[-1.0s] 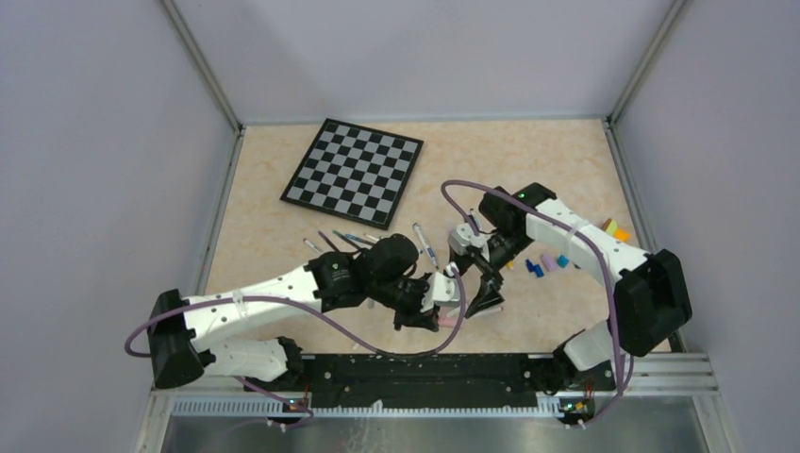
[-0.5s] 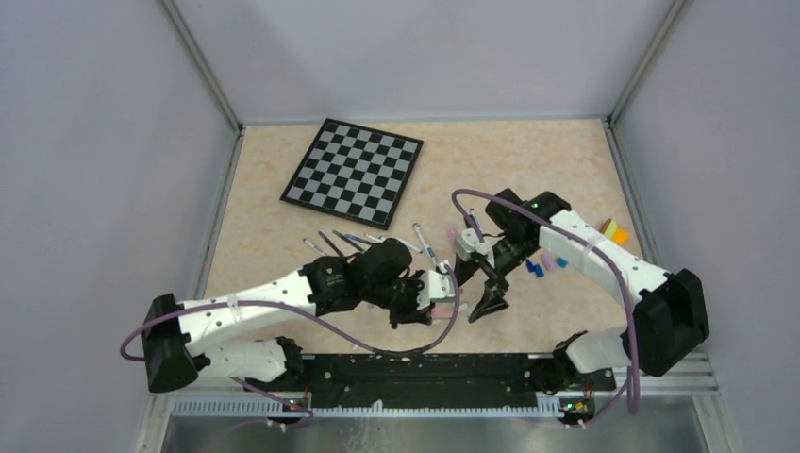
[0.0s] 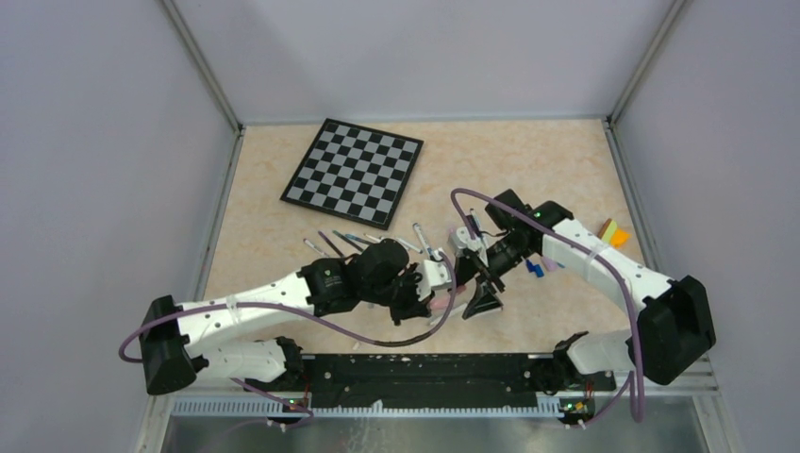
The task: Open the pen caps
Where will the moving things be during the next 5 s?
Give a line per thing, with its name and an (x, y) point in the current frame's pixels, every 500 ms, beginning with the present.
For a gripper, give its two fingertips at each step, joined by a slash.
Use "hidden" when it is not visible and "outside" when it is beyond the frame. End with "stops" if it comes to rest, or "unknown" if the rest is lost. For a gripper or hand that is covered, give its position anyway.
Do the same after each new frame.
pink pen: (441, 302) (442, 295) (444, 293) (451, 288) (463, 291) (486, 307) (508, 323) (512, 317) stops
robot's left gripper: (430, 312)/(430, 312) (431, 306)/(431, 306) (433, 302)/(433, 302) (427, 287)/(442, 313) (415, 266)/(436, 295) (399, 267)/(425, 290) (395, 269)/(421, 290) (393, 268)/(419, 289) (392, 266)/(418, 287) (379, 210)/(413, 229) (355, 166)/(392, 177)
robot's right gripper: (462, 316)/(449, 293) (455, 308)/(446, 288) (449, 295)/(447, 290) (453, 291)/(452, 289) (479, 290)/(479, 287) (513, 322)/(512, 319) (519, 322)/(518, 320) (519, 318)/(517, 310) (521, 300)/(519, 289) (521, 258)/(530, 229) (542, 183)/(581, 155)

